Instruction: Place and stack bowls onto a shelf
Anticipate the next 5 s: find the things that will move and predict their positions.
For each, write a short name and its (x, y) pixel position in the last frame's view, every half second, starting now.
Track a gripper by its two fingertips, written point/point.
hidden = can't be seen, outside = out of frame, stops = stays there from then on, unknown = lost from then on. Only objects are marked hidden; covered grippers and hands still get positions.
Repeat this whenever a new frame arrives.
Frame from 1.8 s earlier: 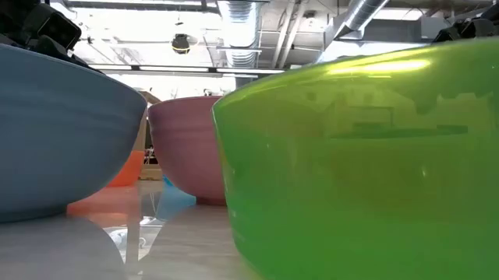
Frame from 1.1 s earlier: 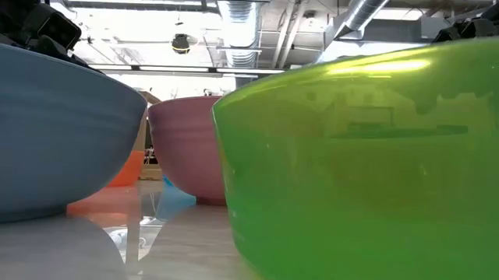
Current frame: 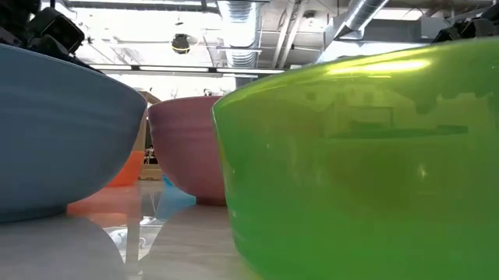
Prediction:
robot's left gripper: (101, 76)/(101, 76) (105, 78)/(105, 78) (123, 80)/(123, 80) (129, 83)/(129, 83) (132, 86)/(132, 86) (124, 3)/outside outside outside (265, 5)/outside (321, 80)/(344, 64) (276, 96)/(288, 85)
robot's right gripper: (391, 77)/(384, 90) (390, 77)/(383, 90) (389, 73)/(385, 94) (388, 72)/(384, 93) (387, 74)/(383, 94) (391, 32)/(384, 55) outside/(397, 5) outside/(378, 3) (376, 10)/(374, 36) (382, 65)/(389, 82) (386, 74)/(393, 89)

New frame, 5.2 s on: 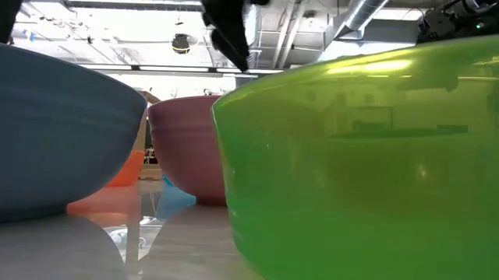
teal bowl: (398, 168) (398, 168) (398, 168) (398, 168) (398, 168) (398, 168) (398, 168) (398, 168) (396, 169) (395, 169) (391, 152)
robot's left gripper: (245, 70)/(245, 58) (199, 101)/(202, 93) (201, 119)/(187, 113) (200, 155)/(188, 156) (197, 165)/(185, 169) (201, 163)/(195, 165) (263, 97)/(252, 102) (319, 95)/(303, 106) (368, 122)/(347, 140) (357, 142)/(355, 143) (385, 102)/(385, 102)

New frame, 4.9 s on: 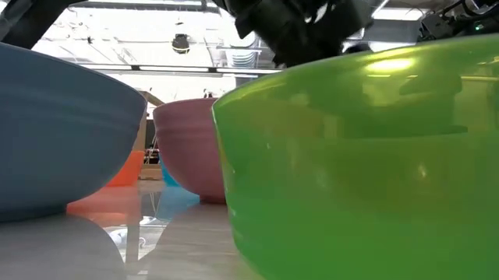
teal bowl: (395, 166) (377, 94) (366, 50) hidden hidden hidden hidden hidden hidden hidden hidden
robot's left gripper: (376, 119)/(376, 119) (375, 55)/(375, 55) (322, 25)/(322, 25) (288, 83)/(288, 83) (292, 121)/(292, 121) (303, 137)/(303, 137) (301, 152)/(301, 152) (301, 153)/(302, 154) (306, 129)/(309, 128) (269, 67)/(268, 58) outside
robot's right gripper: (388, 80)/(397, 94) (388, 80)/(400, 93) (422, 44)/(438, 58) (430, 48)/(447, 63) (430, 48)/(447, 63) (431, 50)/(447, 65) (431, 50)/(447, 65) (430, 50)/(446, 65) (430, 50)/(446, 65) (427, 49)/(440, 66) (412, 65)/(414, 89)

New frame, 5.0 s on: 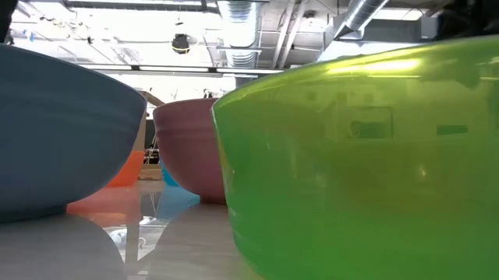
off-white bowl: hidden hidden hidden hidden hidden (362, 33) (309, 35) (288, 31) (273, 28) (270, 28) (268, 19)
pink bowl: (239, 149) (239, 149) (239, 149) (239, 149) (226, 149) stops
robot's left gripper: outside outside outside outside outside outside outside outside/(248, 5) (249, 11)/(240, 20) (244, 18)/(243, 18) (246, 15)/(246, 15)
robot's right gripper: (413, 61)/(416, 85) (456, 93)/(445, 122) outside outside outside (383, 48)/(385, 49) (330, 41)/(332, 42) (306, 42)/(307, 43) (297, 36)/(299, 37) (287, 27)/(292, 31) (279, 9)/(294, 23)

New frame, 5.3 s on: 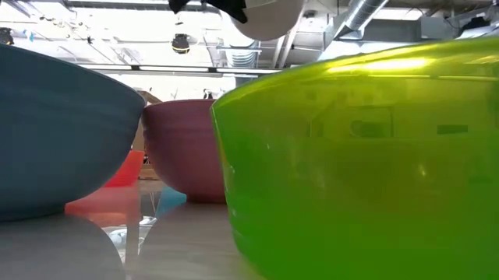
off-white bowl: (267, 14) (267, 61) hidden hidden hidden hidden hidden hidden hidden hidden hidden
robot's left gripper: (247, 22)/(247, 22) (257, 56)/(257, 56) (256, 117)/(256, 117) (274, 108)/(274, 108) (290, 119)/(290, 119) (292, 131)/(292, 131) (292, 136)/(292, 136) (292, 135)/(287, 137) (287, 102)/(285, 103) (316, 81)/(316, 81) (304, 56)/(304, 56)

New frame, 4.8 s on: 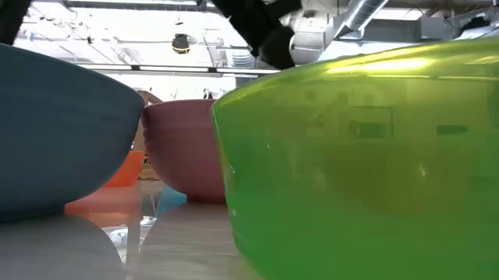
grey-blue bowl: (36, 130) (36, 130) (36, 130) (36, 130) (36, 130) (36, 130) (36, 130) (36, 130) (36, 130) (30, 115) (4, 54)
robot's left gripper: (299, 75)/(299, 75) (300, 91)/(300, 91) (297, 111)/(297, 111) (296, 118)/(296, 118) (295, 131)/(295, 131) (298, 47)/(298, 47) outside outside (51, 103)/(10, 68) (8, 169)/outside outside

